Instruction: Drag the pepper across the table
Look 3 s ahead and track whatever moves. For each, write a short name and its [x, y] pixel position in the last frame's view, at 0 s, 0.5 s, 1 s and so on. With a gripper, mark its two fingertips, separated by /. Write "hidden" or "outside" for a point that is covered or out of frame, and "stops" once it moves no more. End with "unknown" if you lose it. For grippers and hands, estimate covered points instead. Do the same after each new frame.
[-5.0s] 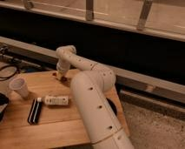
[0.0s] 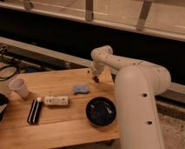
small red pepper: [96, 79] [95, 79] [94, 80] [96, 80] [100, 81] stops
robot's right gripper: [91, 78]/[94, 77] [91, 78]/[94, 77] [91, 79]/[94, 77] [93, 80]/[96, 78] [98, 80]/[101, 79] [95, 80]/[98, 79] [96, 81]/[99, 80]

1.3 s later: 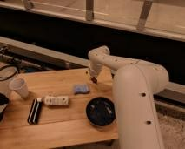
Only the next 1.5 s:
small red pepper: [94, 80] [99, 81] stops
robot's right gripper: [91, 79]/[94, 78] [96, 79]/[99, 78] [97, 80]/[100, 79] [97, 81]/[100, 80]

